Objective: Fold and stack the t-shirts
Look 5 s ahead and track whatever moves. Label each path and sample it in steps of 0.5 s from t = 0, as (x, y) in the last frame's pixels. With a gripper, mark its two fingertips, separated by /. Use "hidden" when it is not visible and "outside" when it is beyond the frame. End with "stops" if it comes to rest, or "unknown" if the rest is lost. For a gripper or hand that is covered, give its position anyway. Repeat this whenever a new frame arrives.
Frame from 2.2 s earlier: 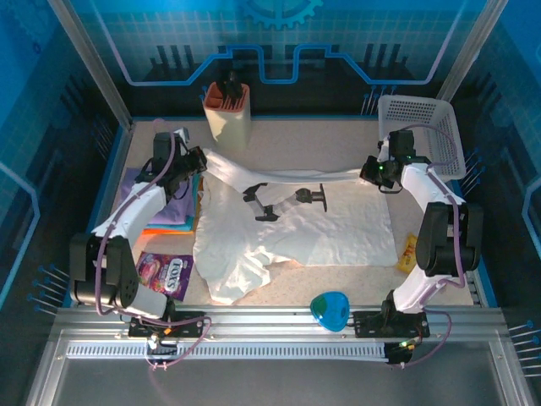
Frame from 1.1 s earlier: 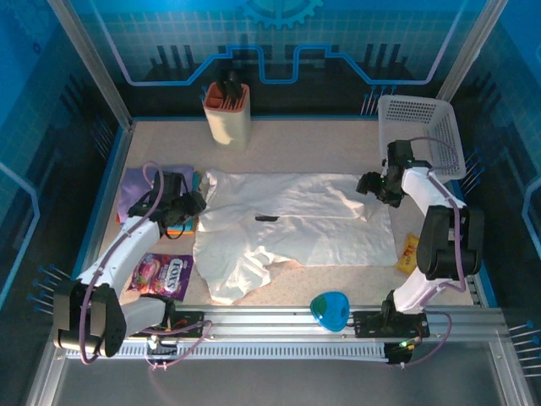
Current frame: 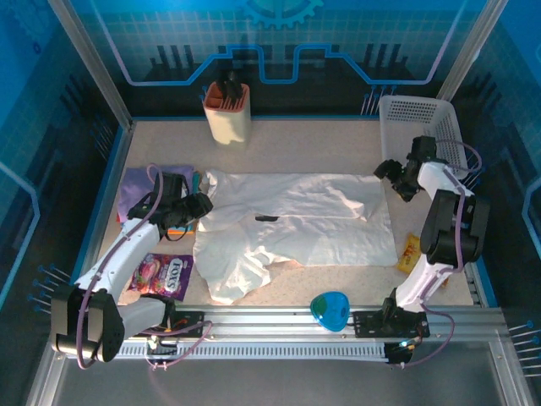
white t-shirt with robot print: (286, 228) (286, 228) (286, 228) (286, 228) (286, 228) (286, 228) (286, 228) (286, 228) (286, 227) (286, 225) (286, 216)
robot's left gripper: (197, 213)/(208, 206) (200, 214)/(211, 207) (200, 227)/(209, 222) (202, 228)/(211, 223) (204, 224)/(209, 222) (207, 223)/(208, 223) (207, 224)/(207, 224) (207, 224)/(207, 224) (208, 219)/(209, 219) (210, 170)/(210, 170) (209, 135)/(209, 134)
robot's right gripper: (378, 177)/(395, 192) (370, 203)/(387, 218) (358, 216)/(371, 227) (355, 211)/(366, 222) (355, 210)/(366, 221) (351, 212)/(362, 225) (354, 211)/(364, 223) (361, 209)/(368, 219) (367, 211)/(367, 211) (374, 177)/(374, 177) (372, 157)/(372, 157)

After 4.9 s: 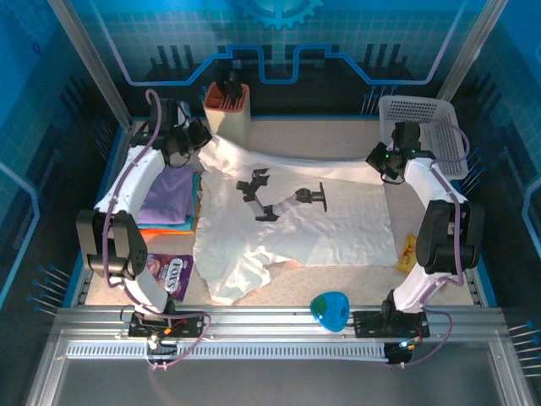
robot's left gripper: (208, 137)/(209, 137) (207, 133)/(208, 133) (208, 137)/(208, 137) (208, 159)/(208, 158) (207, 175)/(207, 175) (206, 193)/(207, 192) (204, 203)/(206, 201) (203, 206)/(212, 200) (231, 217)/(242, 215) (227, 213)/(238, 214) (228, 209)/(238, 209)
robot's right gripper: (372, 161)/(373, 162) (368, 143)/(368, 143) (366, 141)/(367, 141) (365, 168)/(366, 168) (366, 182)/(366, 182) (368, 191)/(368, 191) (368, 190)/(370, 191) (355, 185)/(373, 193) (349, 181)/(370, 190) (355, 191)/(376, 198) (359, 190)/(379, 198)

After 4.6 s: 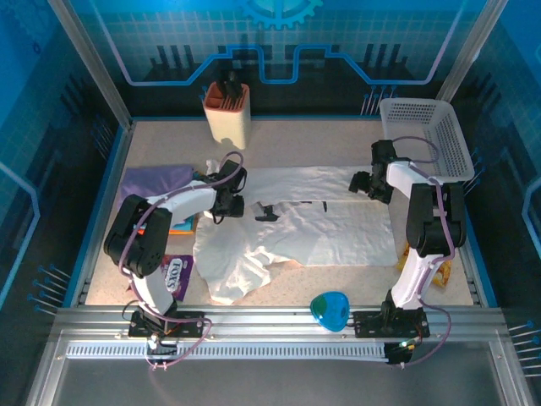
white t-shirt with robot print: (286, 223) (286, 223) (286, 223) (286, 223) (286, 223) (286, 223) (286, 223) (286, 223) (287, 222) (288, 219) (290, 212)
robot's left gripper: (227, 211)/(237, 211) (228, 208)/(238, 208) (220, 209)/(233, 206) (210, 272)/(222, 265) (210, 306)/(221, 298) (218, 301)/(225, 296) (220, 296)/(222, 295) (216, 294)/(217, 294) (215, 286)/(215, 285) (213, 261)/(214, 260) (211, 241)/(212, 241)
robot's right gripper: (355, 191)/(377, 198) (358, 187)/(378, 195) (346, 188)/(368, 194) (348, 211)/(375, 221) (353, 225)/(380, 238) (367, 251)/(387, 264) (376, 261)/(390, 273) (381, 263)/(390, 272) (385, 261)/(386, 263) (383, 237)/(383, 238) (379, 230)/(380, 230)

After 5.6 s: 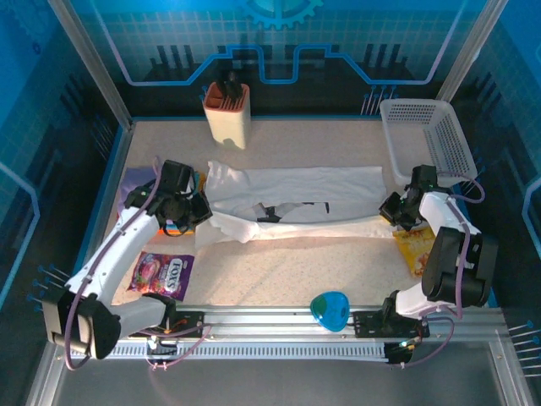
robot's left gripper: (208, 216)/(208, 216) (209, 200)/(210, 199) (211, 192)/(211, 192) (202, 186)/(209, 182) (202, 190)/(212, 184) (225, 222)/(237, 215) (228, 223)/(240, 214) (228, 222)/(238, 215) (234, 209)/(235, 208) (237, 196)/(238, 196) (240, 184)/(241, 184)
robot's right gripper: (383, 217)/(383, 217) (380, 210)/(380, 210) (379, 206)/(379, 206) (374, 200)/(383, 209) (370, 198)/(383, 210) (362, 207)/(379, 220) (362, 208)/(379, 221) stops

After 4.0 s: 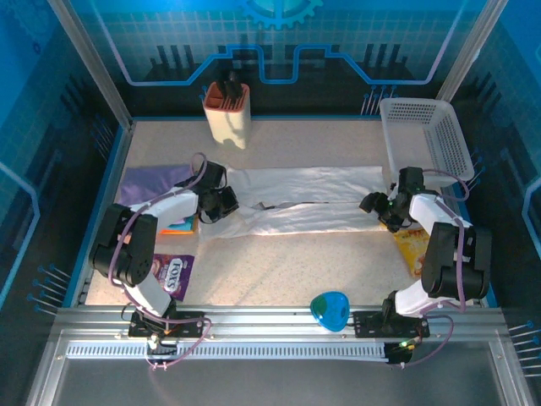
yellow snack bag: (421, 250) (421, 250) (421, 250) (421, 250) (421, 250) (421, 250) (429, 251) (435, 250) stops
robot's left gripper: (234, 209)/(235, 208) (237, 196)/(237, 196) (240, 184)/(241, 184) (235, 180)/(245, 176) (223, 192)/(237, 187) (224, 218)/(238, 213) (228, 216)/(242, 211) (229, 216)/(243, 211) (236, 208)/(249, 205) (237, 211)/(250, 208) (242, 209)/(253, 206)
robot's right gripper: (363, 209)/(379, 222) (365, 209)/(380, 222) (366, 209)/(381, 223) (366, 209)/(382, 223) (366, 207)/(383, 221) (365, 217)/(383, 231) (384, 234)/(401, 250) (377, 211)/(396, 225) (347, 180)/(365, 187) (344, 188)/(359, 191) (339, 204)/(355, 207)

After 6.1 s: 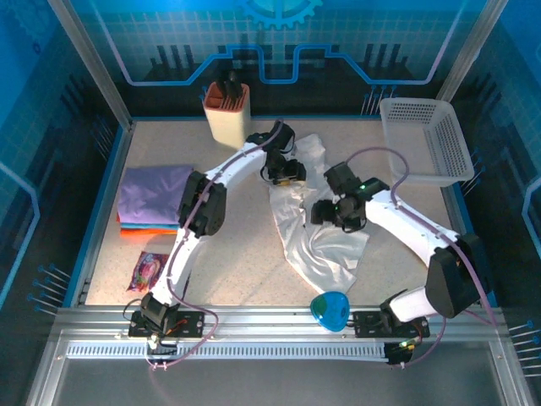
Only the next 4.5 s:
white t-shirt with robot print: (313, 215) (312, 216) (314, 215) (329, 207) (327, 202) (326, 200) (327, 200) (325, 201) (322, 204) (321, 206)
robot's left gripper: (288, 182)/(301, 181) (256, 187)/(270, 185) (239, 231)/(253, 227) (252, 246)/(266, 243) (281, 261)/(294, 259) (294, 279)/(306, 277) (309, 277)/(317, 275) (308, 277)/(309, 277) (287, 285)/(294, 285) (288, 285)/(295, 285)
robot's right gripper: (318, 221)/(342, 224) (295, 177)/(318, 176) (287, 184)/(307, 181) (313, 165)/(332, 169) (306, 144)/(323, 154) (319, 152)/(342, 162) (351, 212)/(376, 223) (357, 231)/(378, 243) (358, 252)/(378, 265) (360, 271)/(376, 281)

